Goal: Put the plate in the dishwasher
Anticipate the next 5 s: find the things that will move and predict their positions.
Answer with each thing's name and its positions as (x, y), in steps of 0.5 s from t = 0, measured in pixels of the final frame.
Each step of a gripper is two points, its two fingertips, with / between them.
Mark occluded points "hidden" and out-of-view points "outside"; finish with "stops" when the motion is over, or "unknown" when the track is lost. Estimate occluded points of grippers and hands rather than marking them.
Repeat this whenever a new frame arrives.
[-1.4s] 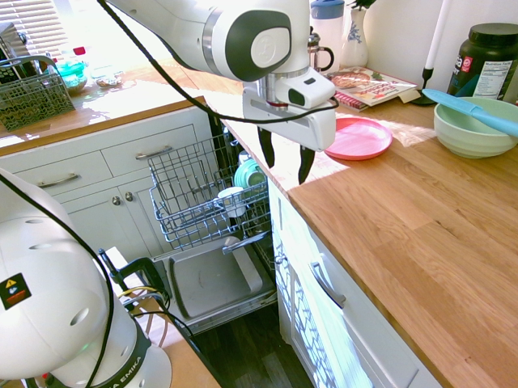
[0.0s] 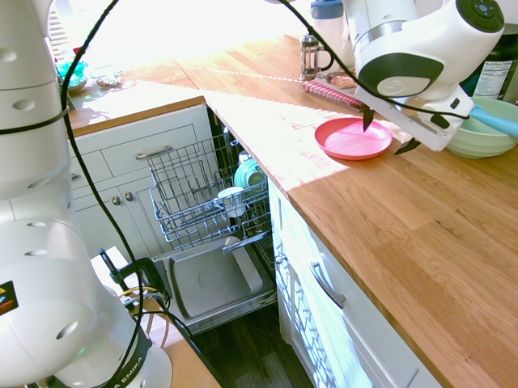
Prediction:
pink plate: (354, 138) (352, 138) (349, 136) (337, 134) (333, 133) (283, 129) (216, 122) (202, 138) (202, 157) (201, 169) (199, 172)
robot gripper: (364, 132)/(394, 154) (356, 139)/(381, 157) (352, 145)/(371, 158) (353, 148)/(360, 154) (362, 139)/(365, 143) (307, 121)/(311, 123) (229, 100)/(234, 102) (202, 113)/(208, 113) (195, 132)/(202, 130) (193, 146)/(199, 144) (189, 148)/(194, 146)

